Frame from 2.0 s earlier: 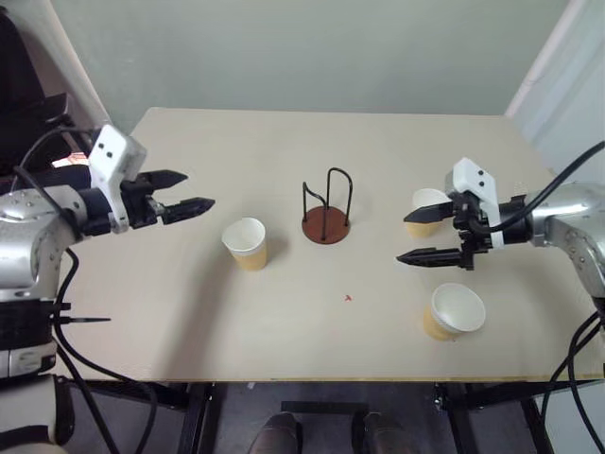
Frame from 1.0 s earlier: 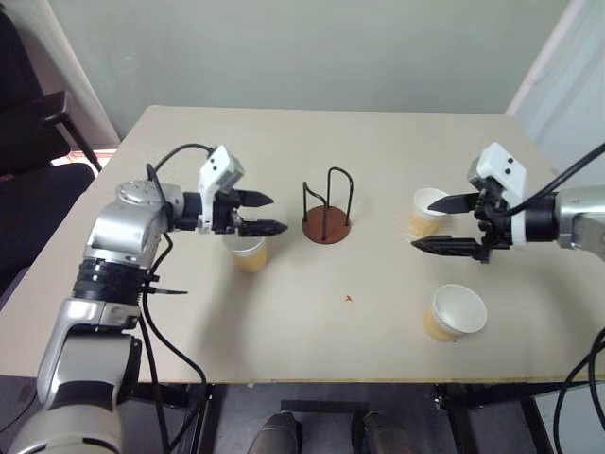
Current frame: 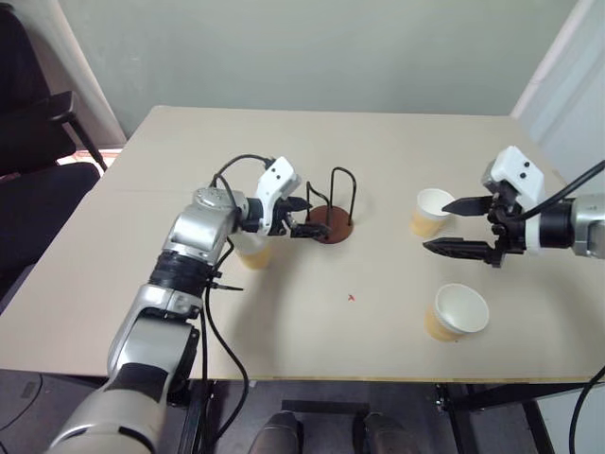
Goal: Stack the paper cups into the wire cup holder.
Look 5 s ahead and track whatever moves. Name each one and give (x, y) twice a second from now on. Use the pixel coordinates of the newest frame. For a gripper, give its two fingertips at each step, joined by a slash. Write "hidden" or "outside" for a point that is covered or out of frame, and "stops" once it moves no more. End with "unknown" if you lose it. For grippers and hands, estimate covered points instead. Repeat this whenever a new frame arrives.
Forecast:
wire cup holder with wooden base: (328, 210) (328, 210) (328, 206) (328, 201) (354, 242) (369, 269) stops
yellow and white paper cup: (431, 212) (431, 212) (431, 212) (431, 212) (431, 212) (431, 212) (431, 212) (431, 212) (431, 212) (420, 212) (402, 211)
left gripper: (313, 205)/(330, 230) (326, 205)/(342, 226) (329, 199)/(338, 211) (333, 193)/(335, 197) (359, 234)/(361, 238) (374, 265)/(376, 269) (349, 244)/(358, 285) (328, 213)/(333, 253) (303, 173)/(315, 211) (301, 169)/(312, 207) (307, 171)/(312, 211)
right gripper: (441, 209)/(423, 244) (426, 210)/(413, 251) (428, 210)/(415, 251) (429, 210)/(416, 252) (448, 221)/(437, 268) (459, 227)/(450, 277) (445, 224)/(437, 273) (443, 209)/(436, 251) (439, 204)/(435, 242) (427, 208)/(425, 236) (412, 212)/(411, 228)

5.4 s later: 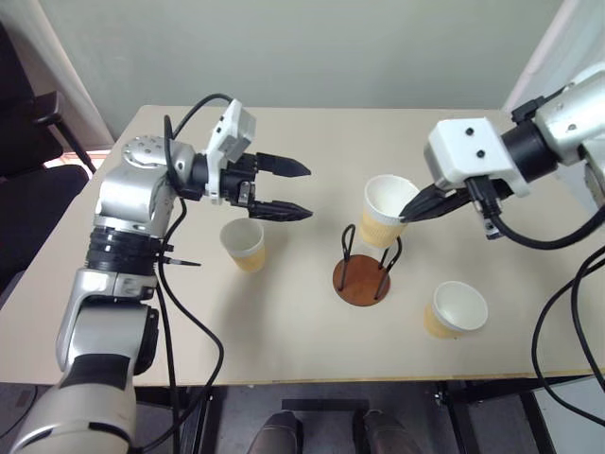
yellow and white paper cup: (388, 211) (381, 231) (373, 248) (367, 262) (367, 262) (367, 262) (367, 262) (367, 262) (371, 264) stops
yellow and white paper cup: (246, 244) (246, 244) (246, 244) (246, 244) (246, 244) (257, 234) (319, 209) (368, 204) (379, 226) (380, 243) (378, 250)
left gripper: (311, 173)/(313, 214) (289, 191)/(292, 231) (262, 214)/(265, 254) (239, 233)/(242, 273) (242, 240)/(242, 279) (258, 245)/(259, 250) (315, 220)/(317, 227) (360, 212)/(362, 221) (372, 232)/(372, 241) (386, 235)/(374, 250) (373, 219)/(358, 247)
right gripper: (400, 215)/(400, 221) (400, 209)/(402, 225) (403, 197)/(405, 226) (404, 186)/(407, 225) (402, 180)/(405, 219) (412, 185)/(417, 226) (438, 195)/(443, 236) (458, 197)/(459, 240) (468, 204)/(466, 248) (478, 227)/(476, 271) (475, 259)/(475, 303)

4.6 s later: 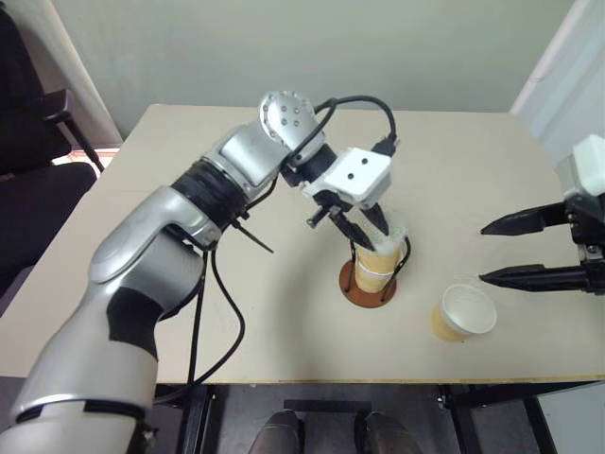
yellow and white paper cup: (380, 246) (378, 251) (376, 256) stops
yellow and white paper cup: (457, 311) (457, 311) (457, 311) (454, 308) (449, 304) (464, 304) (462, 304) (462, 304) (452, 302) (448, 275) (419, 217)
left gripper: (389, 235)/(374, 251) (369, 215)/(353, 246) (350, 195)/(332, 241) (337, 192)/(319, 242) (328, 194)/(311, 243) (324, 194)/(308, 243) (324, 194)/(309, 242) (323, 193)/(308, 241) (322, 192)/(307, 241) (321, 193)/(305, 242) (320, 197)/(303, 245)
right gripper: (480, 233)/(478, 276) (473, 266)/(474, 310) (466, 299)/(471, 343) (459, 311)/(462, 340) (452, 316)/(452, 323) (499, 224)/(500, 229) (466, 277)/(475, 317) (456, 299)/(465, 334) (448, 314)/(450, 329) (449, 286)/(447, 297) (424, 228)/(422, 241)

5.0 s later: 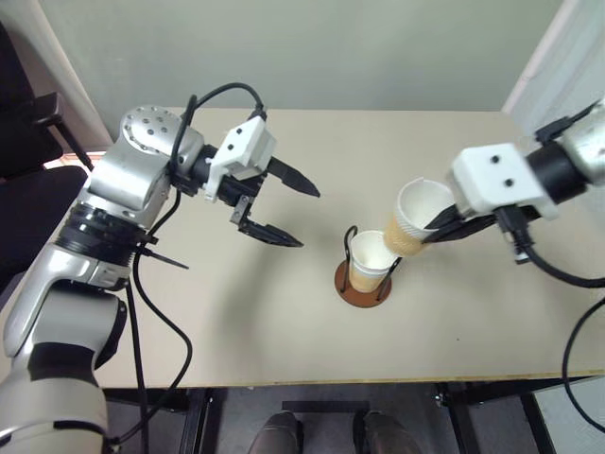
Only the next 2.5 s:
wire cup holder with wooden base: (369, 269) (354, 258) (354, 258) (355, 258) stops
yellow and white paper cup: (372, 264) (356, 253) (356, 253) (358, 252) stops
yellow and white paper cup: (375, 257) (357, 246) (357, 246) (359, 246) stops
yellow and white paper cup: (419, 217) (391, 218) (371, 205) (367, 217) (370, 216) (372, 216)
right gripper: (424, 228)/(422, 241) (400, 232)/(398, 243) (380, 217)/(379, 229) (376, 223)/(376, 238) (379, 218)/(382, 236) (383, 214)/(388, 234)

